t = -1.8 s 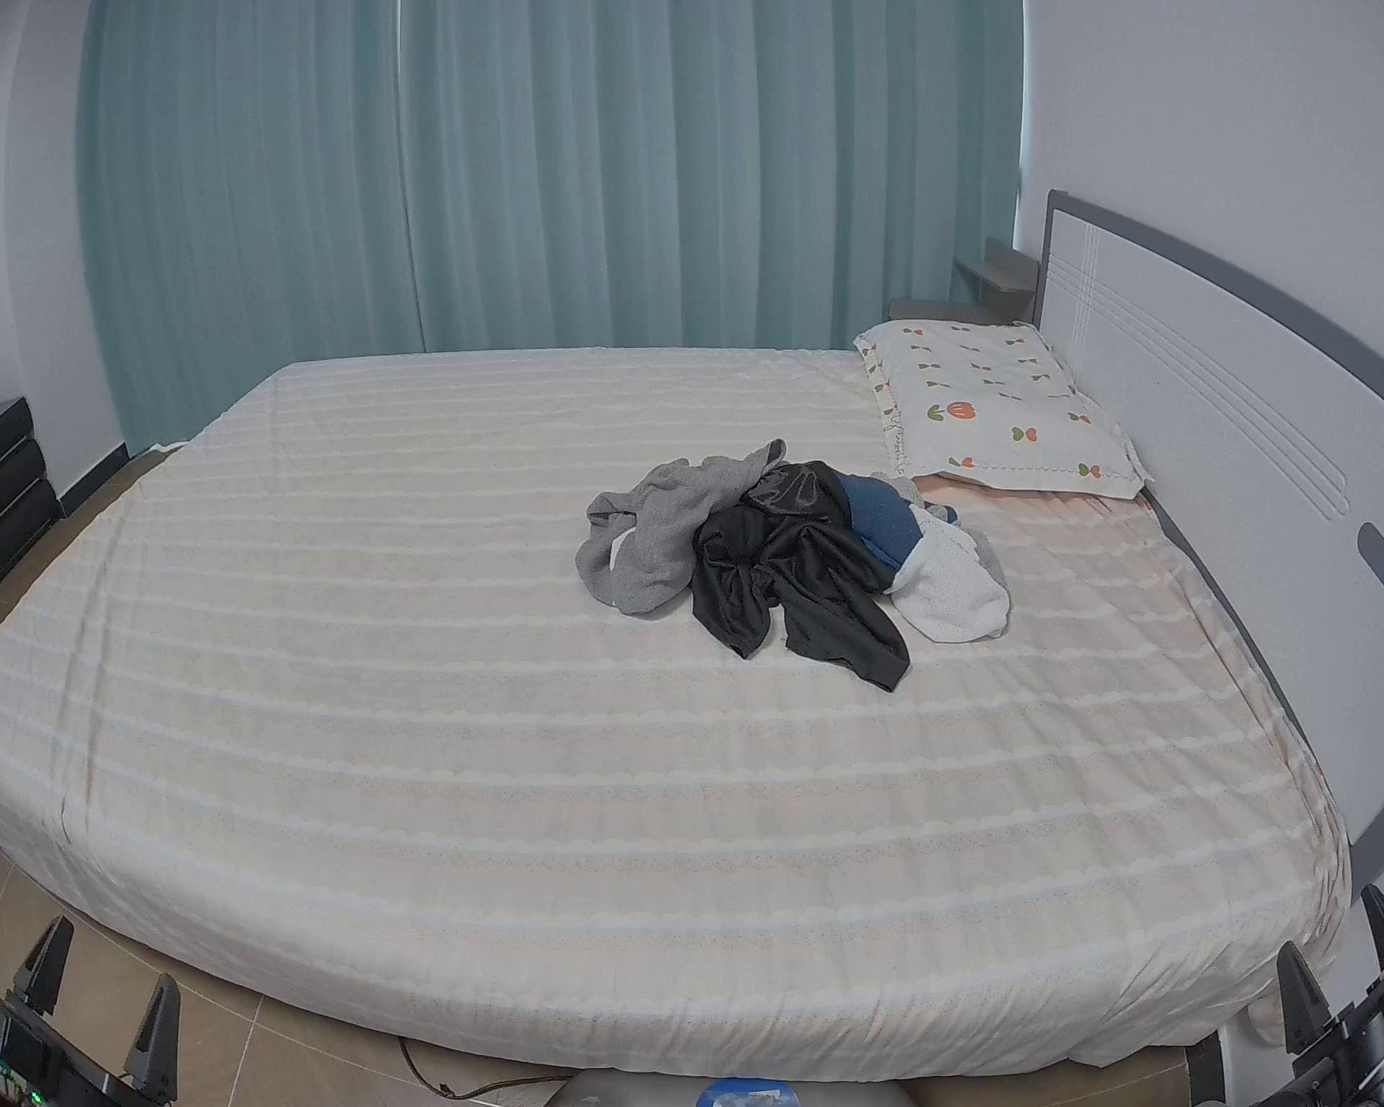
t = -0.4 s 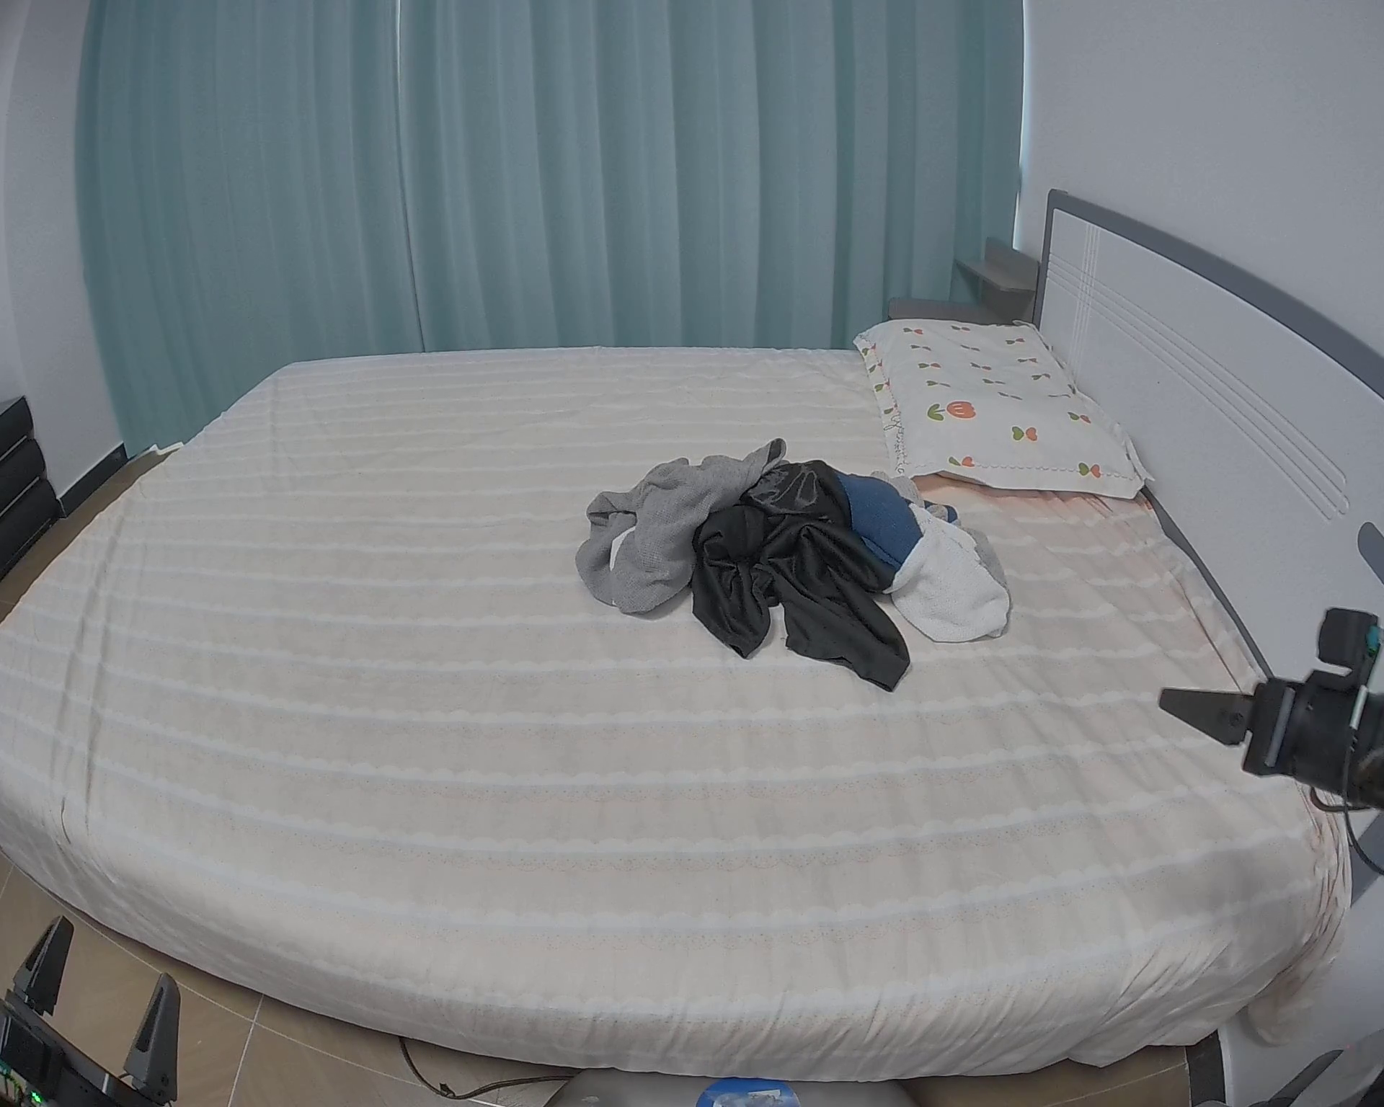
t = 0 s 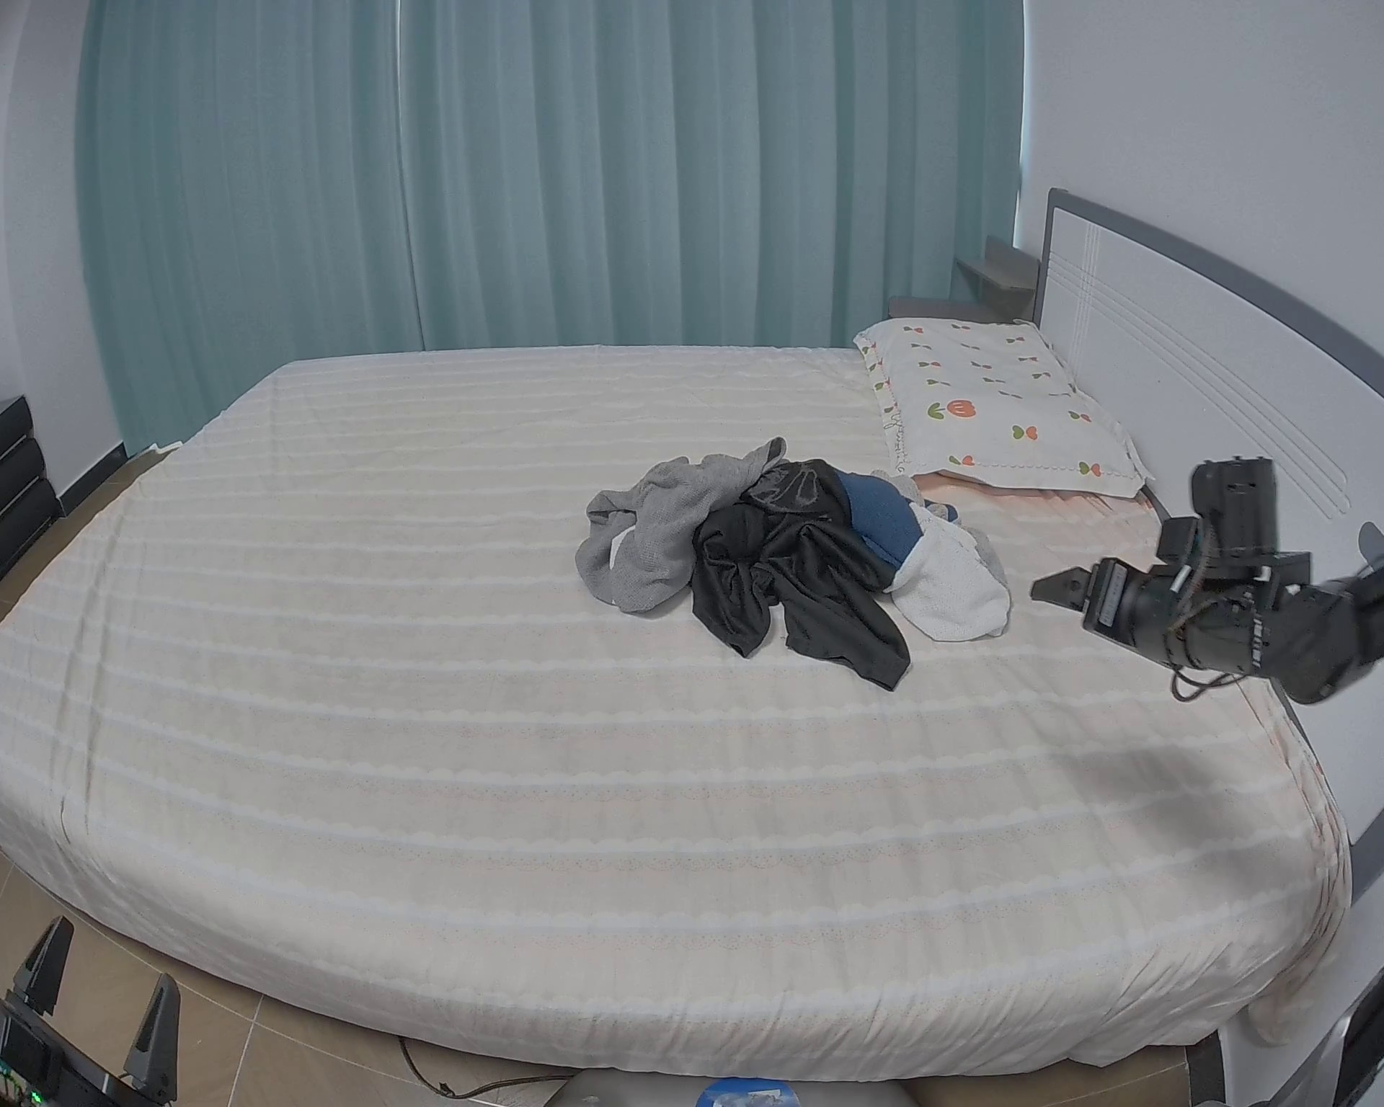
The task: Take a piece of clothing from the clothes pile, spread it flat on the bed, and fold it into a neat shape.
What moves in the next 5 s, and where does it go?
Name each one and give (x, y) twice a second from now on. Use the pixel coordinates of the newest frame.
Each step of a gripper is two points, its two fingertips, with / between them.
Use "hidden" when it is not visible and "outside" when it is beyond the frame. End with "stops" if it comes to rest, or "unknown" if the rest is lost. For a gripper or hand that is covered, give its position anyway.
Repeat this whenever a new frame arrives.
black T-shirt: (796, 588) (796, 588) (796, 588) (796, 588) (796, 589) (799, 594) (824, 616) (857, 634) (887, 618) stops
robot's left gripper: (70, 922)/(169, 979) (71, 922)/(169, 979) (71, 922)/(169, 979) (71, 922)/(169, 979) (71, 922)/(169, 979) (71, 923)/(170, 979) (71, 923)/(169, 979) (65, 915)/(165, 975) (47, 830)/(146, 920) (217, 811)/(317, 870) (420, 783)/(530, 800)
robot's right gripper: (1029, 576)/(1108, 615) (918, 552)/(986, 599) (846, 619)/(908, 667) (837, 613)/(891, 656) (859, 633)/(862, 636) (874, 672)/(878, 675) (914, 679)/(918, 682) (1006, 505)/(1008, 509) (1019, 429)/(1020, 434) stops

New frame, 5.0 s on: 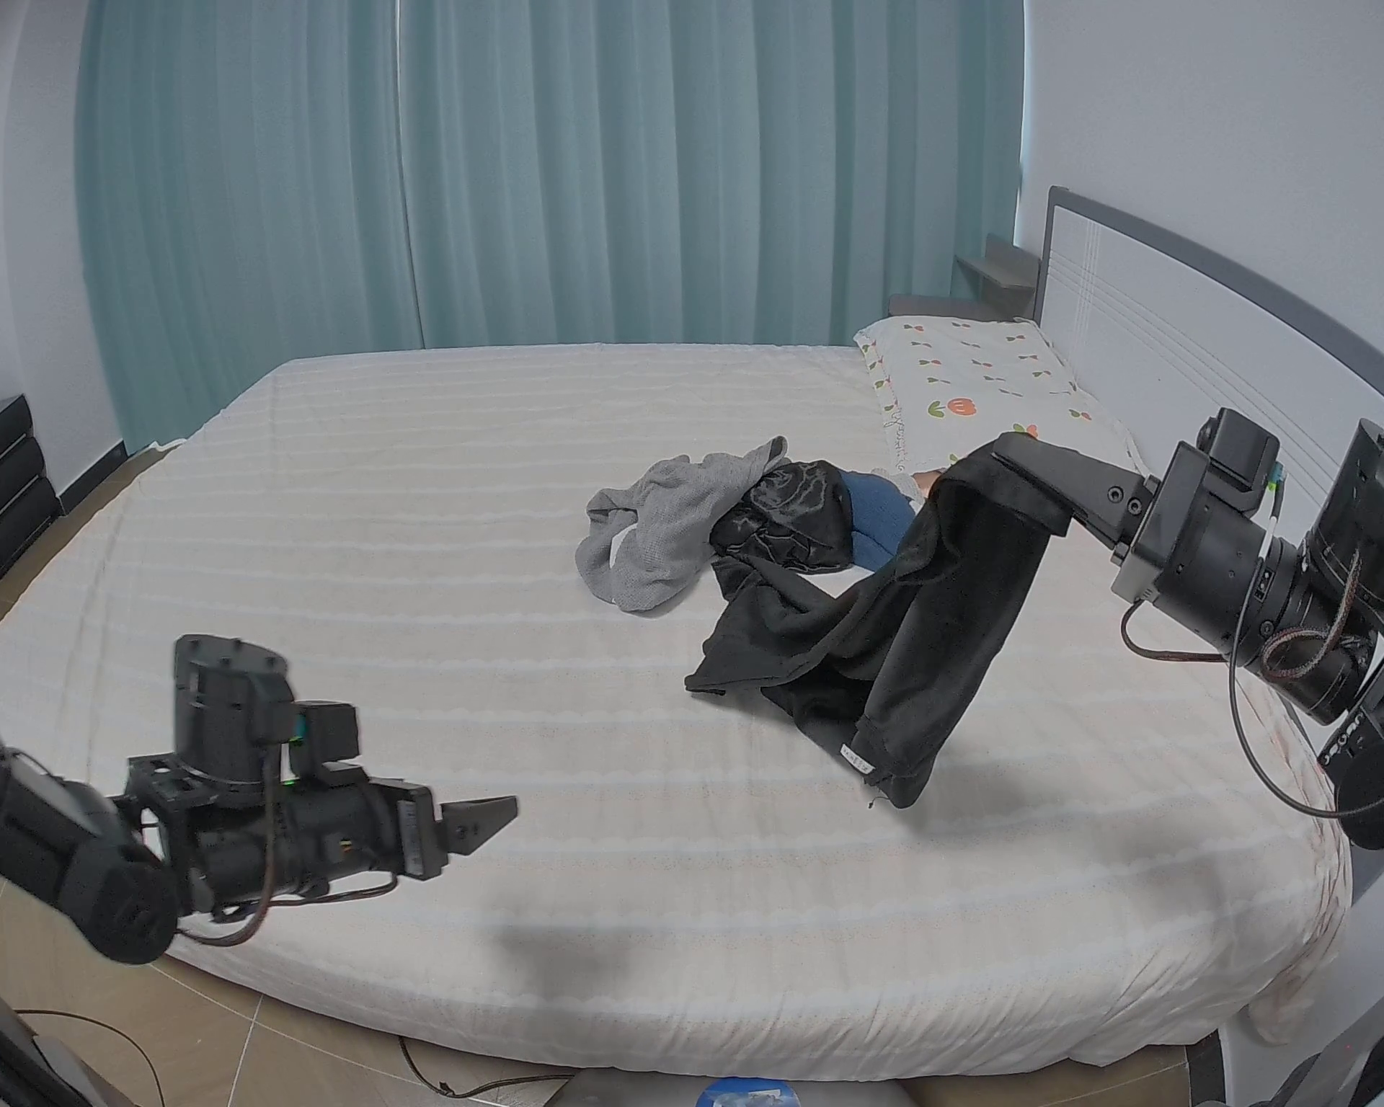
black T-shirt: (887, 614) (891, 612) (893, 612) (904, 603) (906, 605) (871, 603) (843, 566) (785, 671) (755, 729) (750, 721) (753, 705)
robot's left gripper: (420, 783)/(530, 800) (562, 734)/(669, 741) (629, 706)/(726, 709) (659, 679)/(746, 679) (692, 670)/(697, 669) (640, 688)/(645, 686) (523, 547)/(528, 543) (507, 608)/(511, 603) (547, 745)/(552, 741) (550, 752)/(554, 748) (540, 732)/(545, 728)
robot's right gripper: (1013, 426)/(1014, 431) (1030, 418)/(1031, 423) (1034, 418)/(1034, 423) (1037, 395)/(1037, 400) (1040, 401)/(1040, 406) (997, 434)/(999, 439) (1024, 219)/(1026, 225) (935, 468)/(938, 473) (876, 584)/(880, 588) (883, 587)/(886, 591) (892, 578)/(895, 581)

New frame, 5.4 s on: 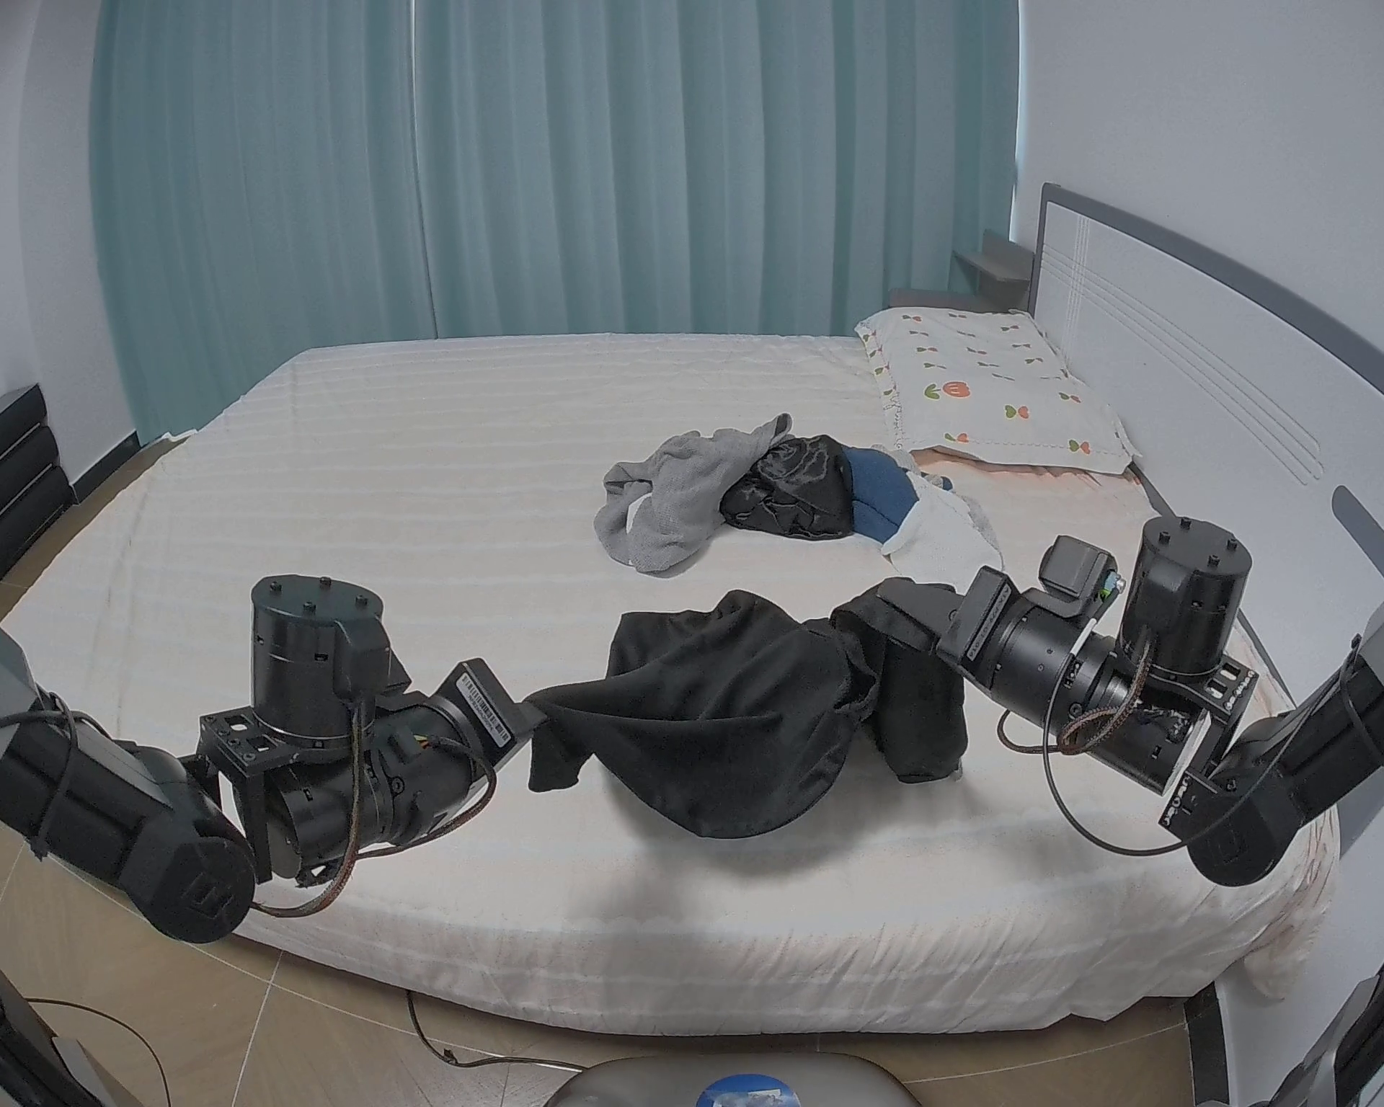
black T-shirt: (757, 701) (777, 708) (797, 715) (817, 722) (822, 722) (823, 720) (822, 717) (827, 728) (832, 671) (837, 596) (821, 601)
robot's left gripper: (532, 716)/(536, 712) (517, 693)/(522, 689) (509, 684)/(514, 679) (504, 682)/(509, 677) (505, 683)/(509, 678) (502, 676)/(506, 672) (489, 668)/(493, 663) (487, 680)/(491, 675) (447, 711)/(452, 706) (387, 538)/(391, 530) (447, 367)/(452, 360)
robot's right gripper: (893, 573)/(897, 577) (911, 548)/(915, 552) (912, 542)/(916, 546) (904, 558)/(908, 562) (905, 547)/(909, 551) (907, 544)/(910, 548) (908, 532)/(912, 536) (927, 545)/(931, 550) (1017, 539)/(1021, 544) (1211, 229)/(1212, 238) (1131, 133)/(1133, 141)

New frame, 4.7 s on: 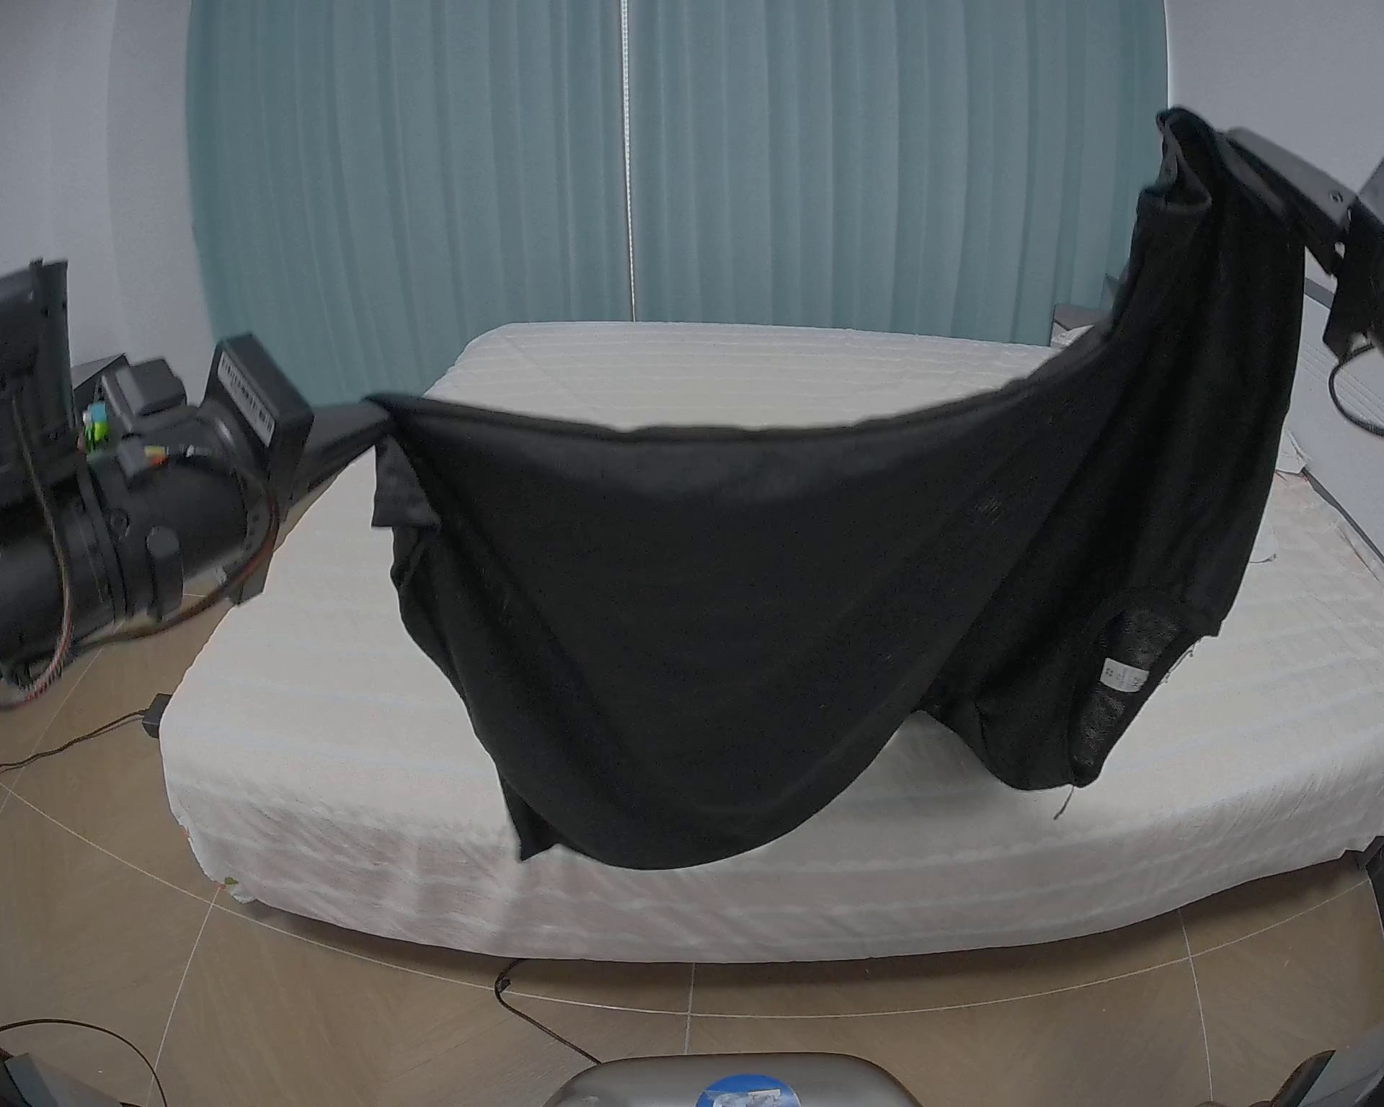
black T-shirt: (839, 566) (809, 624) (778, 681) (767, 776) (762, 813) (757, 822) (750, 824) (750, 824) (773, 814) (795, 804) (805, 800)
robot's left gripper: (385, 400)/(389, 392) (486, 389)/(490, 383) (554, 445)/(558, 440) (582, 543)/(586, 539) (552, 634)/(616, 569) (514, 642)/(574, 579) (477, 607)/(533, 542) (474, 620)/(530, 555) (474, 683)/(535, 619) (475, 714)/(539, 646) (492, 741)/(557, 670)
robot's right gripper: (1234, 105)/(1235, 114) (1072, 167)/(1075, 174) (995, 303)/(999, 308) (954, 451)/(958, 455) (910, 532)/(969, 576) (957, 551)/(1011, 599) (930, 643)/(982, 691) (931, 679)/(945, 690) (986, 658)/(988, 660) (1043, 634)/(1049, 641) (1023, 633)/(1066, 687)

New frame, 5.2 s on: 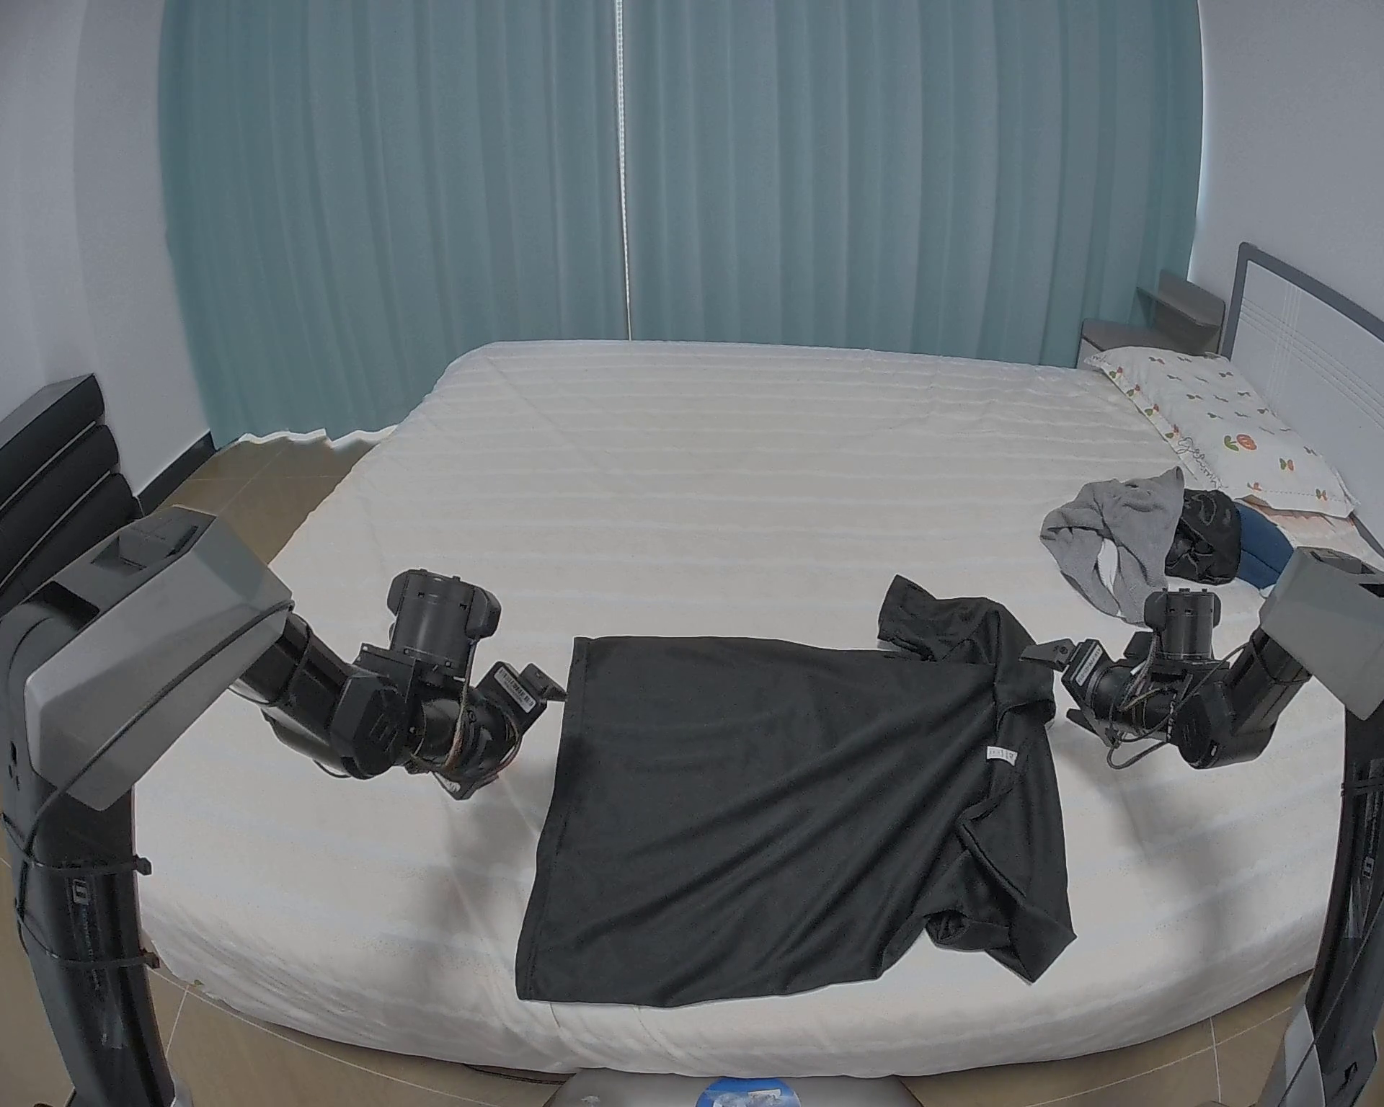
black T-shirt: (805, 800) (802, 772) (800, 755) (745, 758) (714, 756) (714, 735) (716, 735) (718, 735) (716, 733) stops
robot's left gripper: (495, 782)/(561, 707) (489, 834)/(552, 756) (501, 856)/(557, 769) (503, 855)/(560, 768) (498, 854)/(556, 768) (471, 879)/(543, 809) (440, 899)/(516, 842) (457, 859)/(462, 855) (431, 833)/(435, 829) (396, 816)/(400, 813) (391, 814)/(395, 810)
robot's right gripper: (1033, 653)/(1075, 711) (1048, 684)/(1085, 747) (1048, 688)/(1084, 754) (1040, 691)/(1077, 757) (1029, 698)/(1068, 763) (1020, 708)/(1060, 772) (1018, 709)/(1059, 773) (1004, 715)/(1046, 778) (959, 705)/(1012, 763) (879, 666)/(946, 719) (857, 667)/(923, 717)

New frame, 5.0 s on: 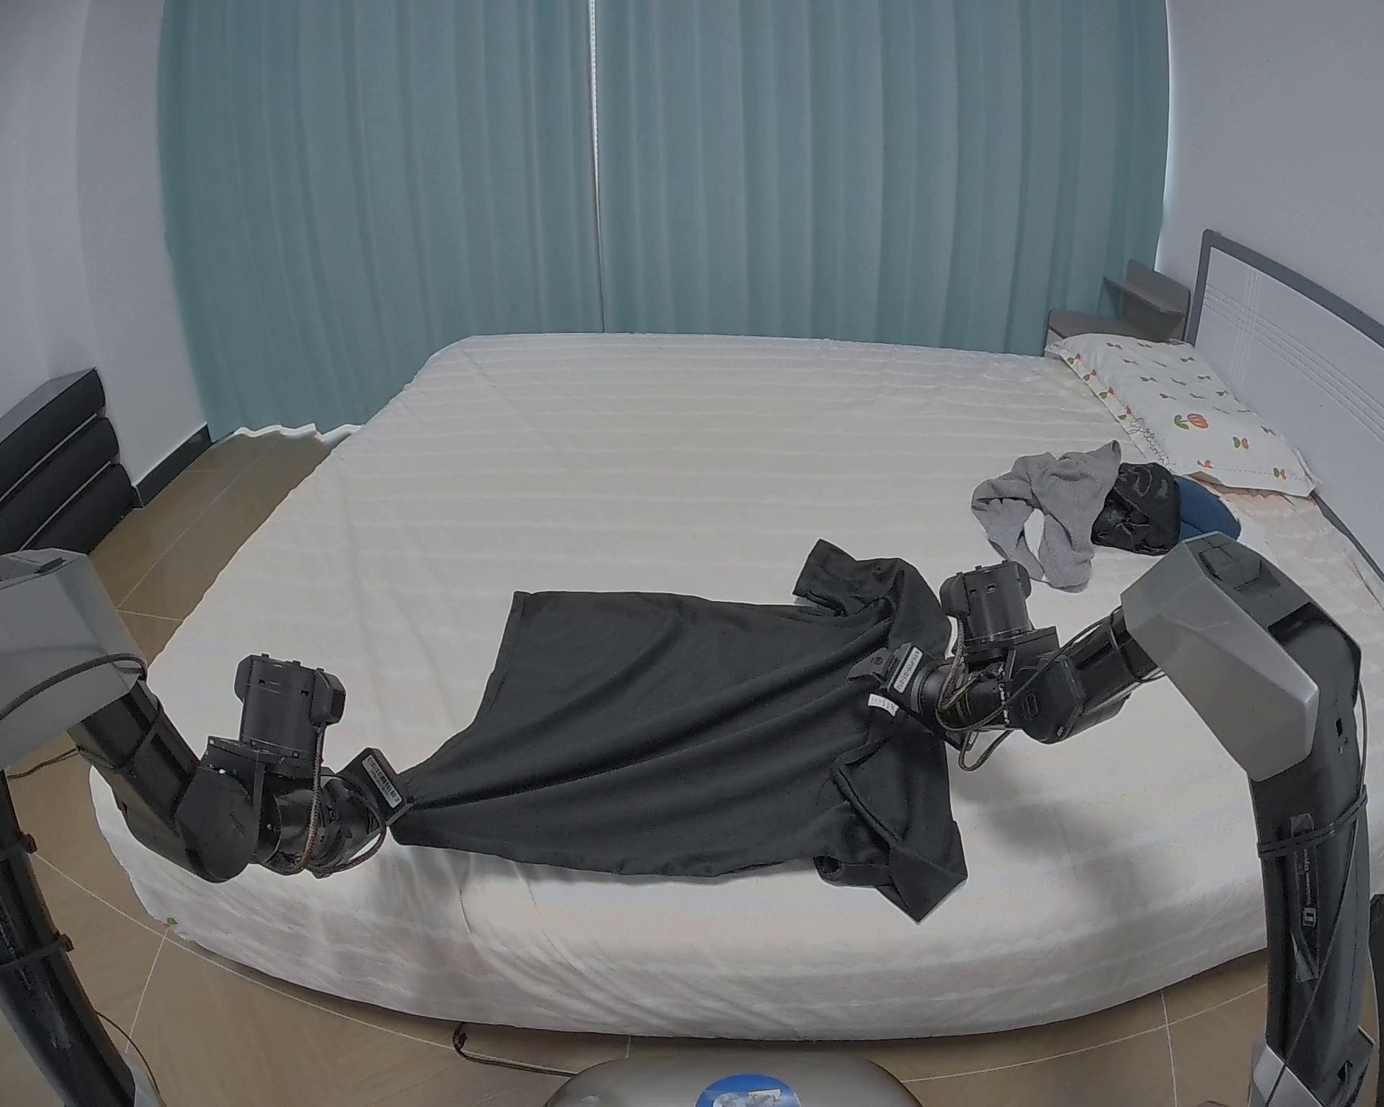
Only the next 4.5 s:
black T-shirt: (707, 729) (716, 731) (725, 734) (732, 736) (733, 736) (735, 737) (740, 742) (745, 747) (751, 762) (756, 779)
robot's left gripper: (391, 814)/(395, 810) (393, 819)/(397, 815) (395, 824)/(400, 820) (399, 829)/(404, 826) (402, 831)/(406, 827) (403, 832)/(408, 828) (403, 833)/(408, 829) (396, 872)/(401, 869) (391, 900)/(397, 898) (402, 911)/(410, 908)
robot's right gripper: (857, 667)/(923, 717) (899, 691)/(902, 694) (974, 687)/(977, 690) (1038, 667)/(1044, 672) (1013, 634)/(1065, 686) (966, 752)/(1024, 802) (968, 813)/(973, 817) (1056, 835)/(1059, 837) (1089, 856)/(1092, 858) (1096, 863)/(1106, 866)

